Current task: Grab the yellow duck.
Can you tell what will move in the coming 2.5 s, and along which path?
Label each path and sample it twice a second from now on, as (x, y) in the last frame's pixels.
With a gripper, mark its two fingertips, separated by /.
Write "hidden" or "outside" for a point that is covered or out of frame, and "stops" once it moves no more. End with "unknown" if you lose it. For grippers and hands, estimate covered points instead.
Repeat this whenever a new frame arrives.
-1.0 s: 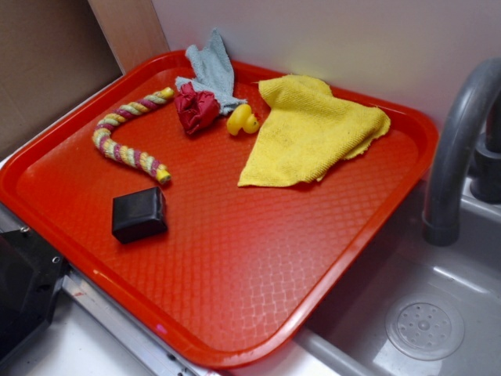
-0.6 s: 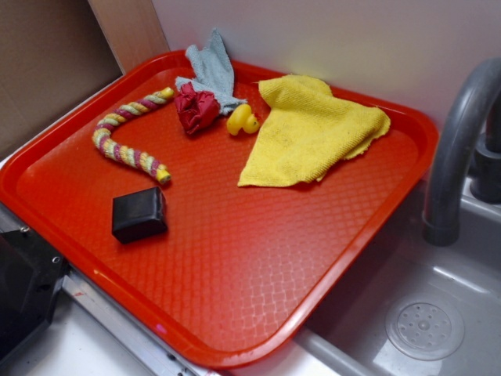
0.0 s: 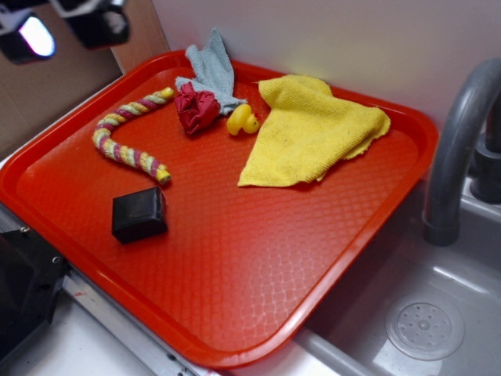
yellow rubber duck: (243, 121) (243, 121) (243, 121) (247, 117) (247, 114) (195, 65)
robot's right gripper: (63, 50)/(123, 37) (163, 92)/(223, 78) (218, 109)/(277, 100) (237, 120)/(292, 116) (247, 122)/(282, 120) (206, 71)/(237, 71)

